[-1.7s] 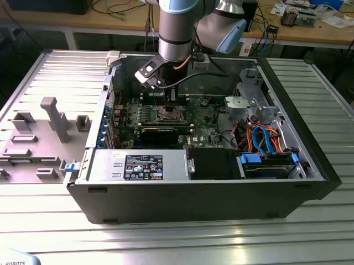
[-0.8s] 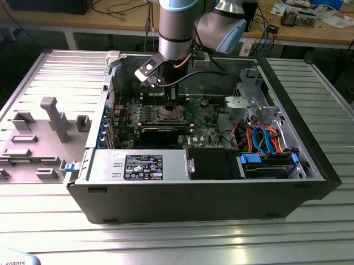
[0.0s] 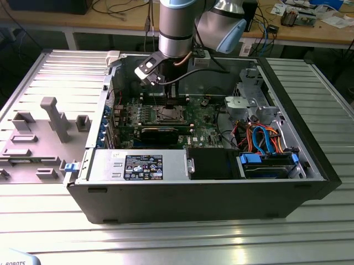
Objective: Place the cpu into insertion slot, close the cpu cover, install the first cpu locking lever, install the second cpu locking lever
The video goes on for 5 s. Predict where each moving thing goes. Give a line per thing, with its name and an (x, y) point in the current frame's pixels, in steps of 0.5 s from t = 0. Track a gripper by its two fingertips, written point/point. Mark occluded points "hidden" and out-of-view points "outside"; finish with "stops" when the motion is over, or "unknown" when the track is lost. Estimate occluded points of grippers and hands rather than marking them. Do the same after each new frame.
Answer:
gripper: (169, 108)/(169, 108) (169, 106)/(169, 106) (169, 105)/(169, 105) (169, 105)/(169, 105) (169, 103)/(169, 103) (169, 100)/(169, 100) stops

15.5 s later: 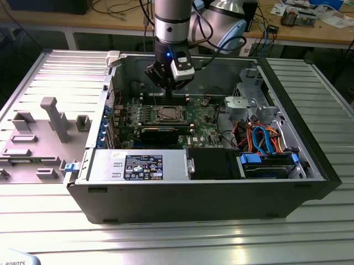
gripper: (169, 98)/(168, 98) (169, 98)/(168, 98) (169, 98)/(168, 98) (169, 98)/(168, 98) (168, 98)/(168, 98) (165, 98)/(165, 98) (164, 98)/(163, 98) (164, 98)/(163, 98) (163, 98)/(163, 98) (161, 98)/(161, 98) (159, 98)/(159, 98)

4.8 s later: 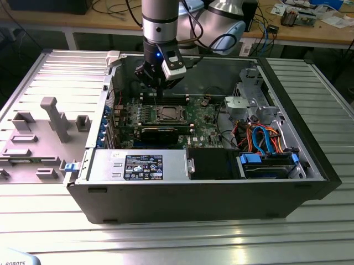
gripper: (160, 98)/(160, 98) (159, 98)/(159, 98) (158, 98)/(157, 98) (152, 98)/(152, 98) (152, 98)/(152, 98) (149, 96)/(149, 96) (150, 92)/(150, 92) stops

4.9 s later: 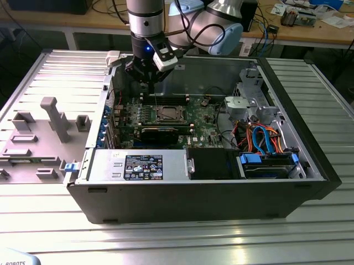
metal cpu locking lever: (155, 97) (155, 97) (156, 97) (158, 97) (159, 97) (161, 98) (163, 98) (166, 100) stops
gripper: (152, 92)/(151, 92) (152, 92)/(152, 92) (152, 92)/(152, 92) (153, 92)/(153, 92) (153, 92)/(153, 92) (154, 92)/(154, 92) (155, 92)/(155, 92) (156, 92)/(156, 92) (157, 92)/(157, 92) (159, 92)/(159, 92) (160, 92)/(160, 92)

